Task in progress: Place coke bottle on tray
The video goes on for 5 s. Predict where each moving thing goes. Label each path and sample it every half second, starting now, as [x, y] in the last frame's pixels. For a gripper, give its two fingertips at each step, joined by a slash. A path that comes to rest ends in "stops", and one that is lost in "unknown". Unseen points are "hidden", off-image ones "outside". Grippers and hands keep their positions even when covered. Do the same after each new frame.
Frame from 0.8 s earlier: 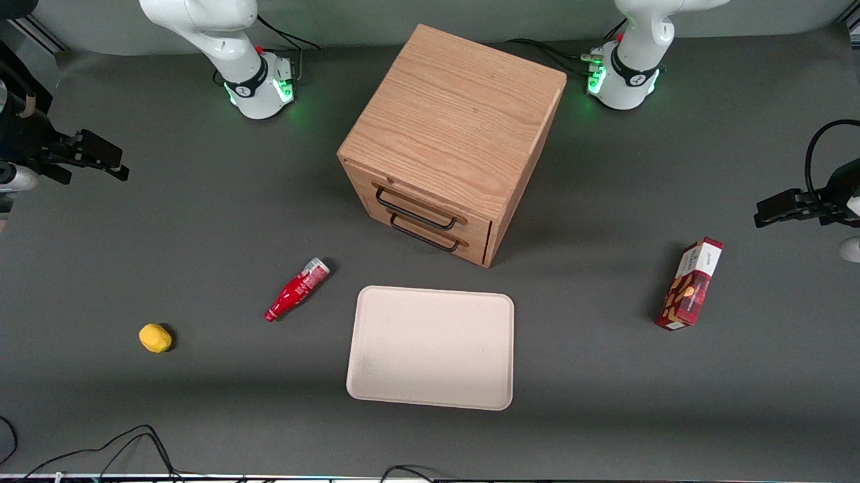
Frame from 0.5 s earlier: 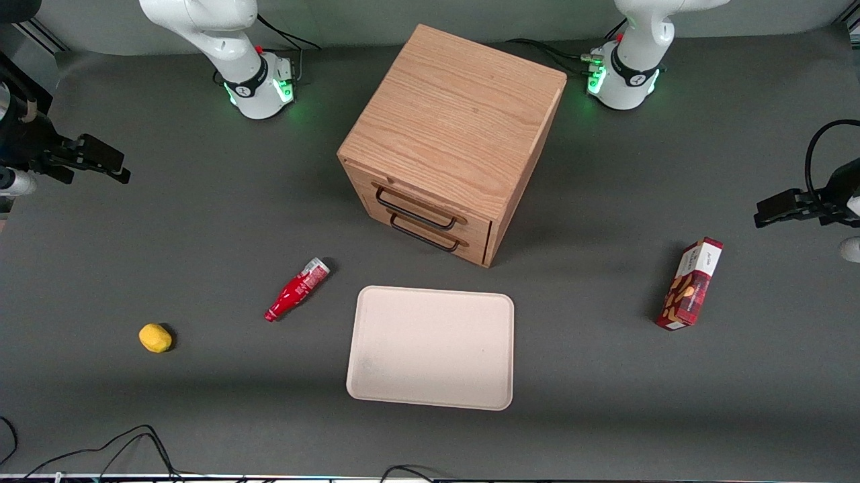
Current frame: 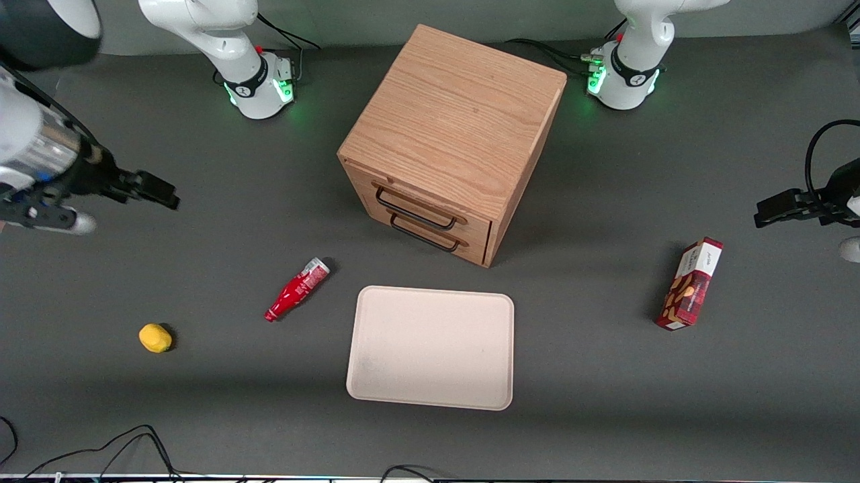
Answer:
red coke bottle: [298, 288] [298, 288] [298, 288] [298, 289] [294, 295] [283, 302] [255, 313] [310, 323] [359, 340] [364, 343] [370, 347]
gripper: [130, 199]/[176, 205] [248, 250]/[280, 268] [281, 263]/[305, 286] [291, 274]/[313, 295] [296, 280]/[309, 293] [284, 294]/[298, 308] [254, 301]/[273, 313] [307, 315]/[331, 320] [352, 331]/[374, 332] [359, 339]/[380, 340] [358, 343]/[383, 344]

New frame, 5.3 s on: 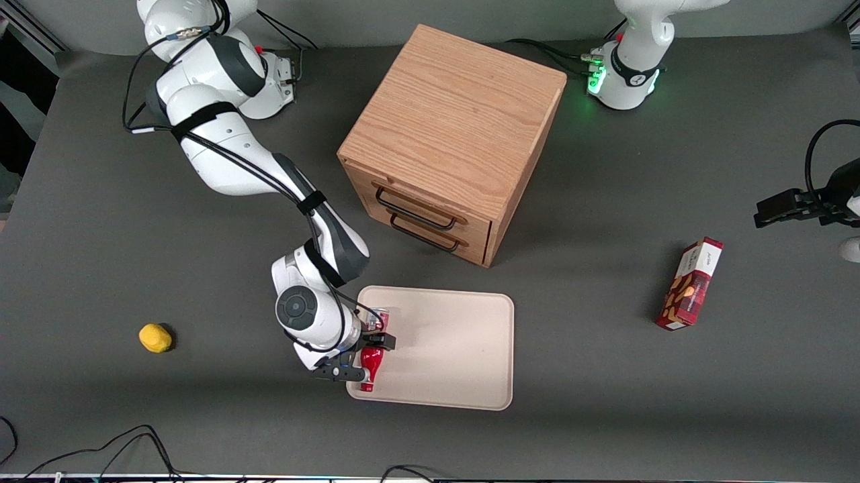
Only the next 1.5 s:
gripper: [354, 344]/[388, 347] [326, 352]/[364, 356] [215, 320]/[260, 326] [140, 233]/[189, 235]

